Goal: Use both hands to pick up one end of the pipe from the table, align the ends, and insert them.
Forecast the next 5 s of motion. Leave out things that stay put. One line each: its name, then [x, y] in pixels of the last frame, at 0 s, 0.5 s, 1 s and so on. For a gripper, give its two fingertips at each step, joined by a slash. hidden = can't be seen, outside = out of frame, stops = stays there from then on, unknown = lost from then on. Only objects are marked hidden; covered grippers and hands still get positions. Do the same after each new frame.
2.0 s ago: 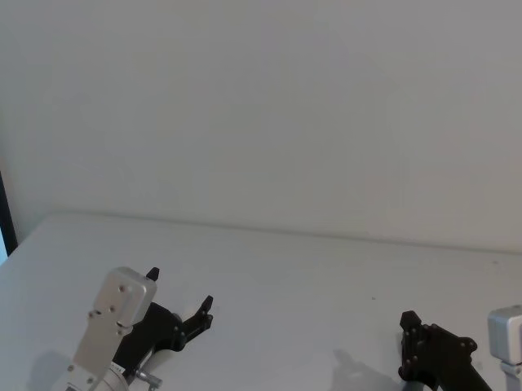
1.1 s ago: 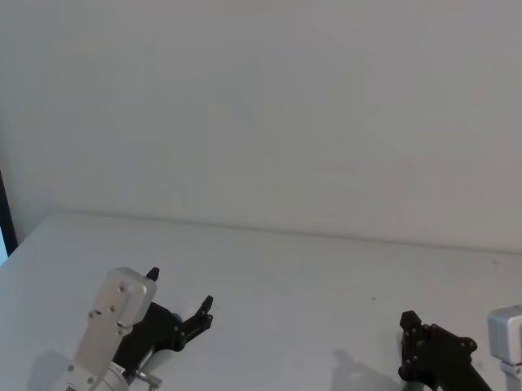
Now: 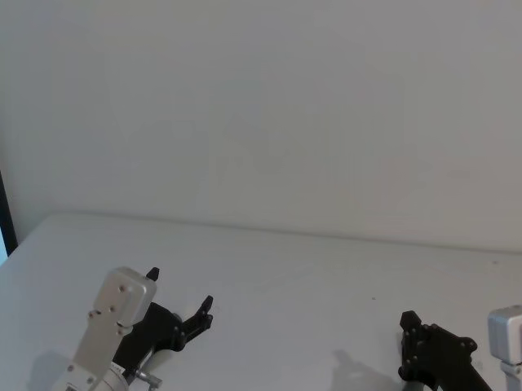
robot's left gripper: [160, 271]/[211, 300] [160, 271]/[210, 299] [155, 281]/[204, 308] [145, 297]/[190, 325] [137, 310]/[181, 338] [137, 313]/[180, 341] stops

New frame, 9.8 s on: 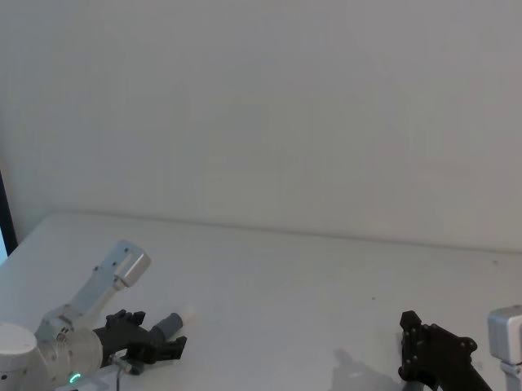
robot's left gripper: [145, 315]/[184, 341] [147, 319]/[185, 344] [150, 322]/[184, 343] [154, 325]/[180, 340] [156, 326]/[178, 340] [157, 328]/[176, 339] stops
robot's right gripper: [403, 314]/[405, 314] [403, 314]/[405, 314] [403, 314]/[405, 314] [403, 314]/[405, 314] [403, 314]/[405, 314] [395, 314]/[409, 310] [382, 316]/[420, 306] [377, 319]/[432, 303] [393, 316]/[448, 304] [402, 339]/[457, 329] [403, 370]/[457, 360]

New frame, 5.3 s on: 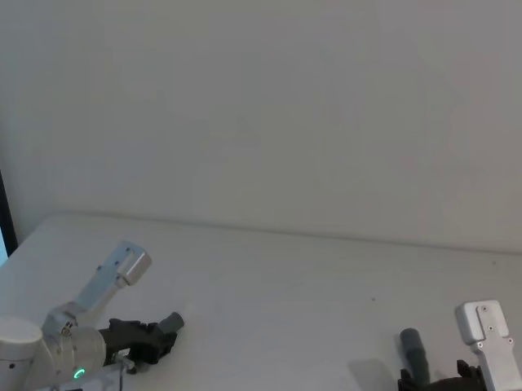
gray hose with white connector: [161, 336] [161, 336] [161, 336] [161, 336] [161, 336] [161, 336] [161, 336] [161, 336] [161, 335] [163, 332] [172, 319]
gray hose with open socket: [418, 365] [418, 365] [418, 365] [418, 365] [418, 365] [418, 365] [416, 365] [414, 364] [412, 363] [408, 358] [399, 344]
robot's left gripper: [159, 329]/[173, 337] [160, 329]/[173, 337] [159, 329]/[173, 337] [159, 329]/[173, 337] [159, 329]/[173, 337] [159, 329]/[173, 337] [160, 329]/[173, 337] [159, 329]/[173, 337] [160, 329]/[173, 337] [162, 328]/[175, 338] [175, 310]/[186, 322]
robot's right gripper: [402, 373]/[456, 362] [402, 368]/[457, 358] [405, 373]/[459, 365] [405, 368]/[459, 360] [404, 368]/[458, 363] [392, 365]/[446, 368] [389, 365]/[439, 368] [399, 366]/[425, 368] [407, 367]/[418, 368] [403, 361]/[414, 362] [393, 350]/[404, 349]

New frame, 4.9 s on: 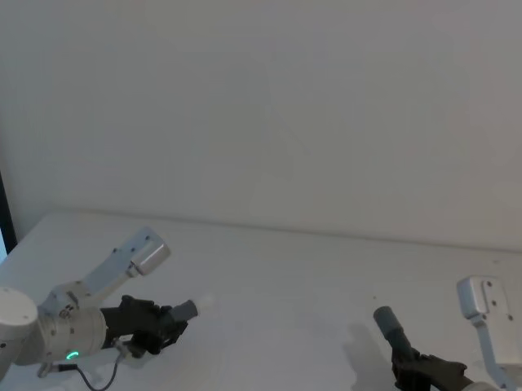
gray hose with white connector: [170, 322] [184, 310] [201, 304] [216, 306] [229, 315] [239, 321] [246, 319] [253, 317] [258, 315] [261, 315] [262, 314]
gray hose with open socket: [400, 345] [390, 343] [380, 353] [372, 370] [367, 380] [366, 380] [364, 378] [363, 376] [365, 373] [364, 370] [364, 367]
robot's left gripper: [172, 314]/[183, 326] [190, 300]/[199, 314] [209, 295]/[215, 312] [222, 298]/[225, 316] [237, 309]/[237, 328] [246, 316]/[244, 336] [253, 317]/[250, 337] [261, 311]/[257, 332] [266, 310]/[263, 331] [270, 311]/[266, 331] [271, 309]/[267, 330]
robot's right gripper: [396, 352]/[406, 351] [386, 351]/[396, 348] [379, 365]/[387, 360] [375, 388]/[381, 379] outside outside/[377, 389] outside/[373, 384] outside/[372, 383] outside/[373, 381] [368, 387]/[373, 376] [367, 383]/[372, 373]

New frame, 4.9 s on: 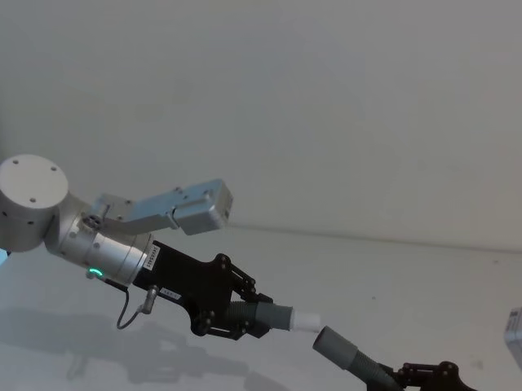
gray hose with white connector: [263, 314] [261, 312] [261, 311] [261, 309] [259, 308] [257, 309] [256, 310] [258, 311] [261, 312] [258, 317] [251, 323]
gray hose with open socket: [364, 367] [364, 364] [364, 362] [361, 363] [360, 363] [360, 361] [360, 358] [359, 356] [358, 357] [356, 359] [354, 361]
robot's left gripper: [271, 309]/[267, 330] [270, 308]/[266, 329] [270, 307]/[266, 327] [271, 305]/[267, 325] [268, 304]/[265, 324] [266, 304]/[263, 325] [265, 305]/[261, 325] [268, 306]/[264, 326] [271, 308]/[267, 328] [269, 312]/[264, 332] [261, 320]/[255, 340]
robot's right gripper: [367, 384]/[372, 373] [367, 381]/[372, 370] [368, 379]/[373, 369] [364, 380]/[370, 370] [363, 379]/[368, 369] [363, 377]/[368, 367] [363, 373]/[368, 363] [363, 372]/[368, 362] [360, 374]/[365, 364] stops

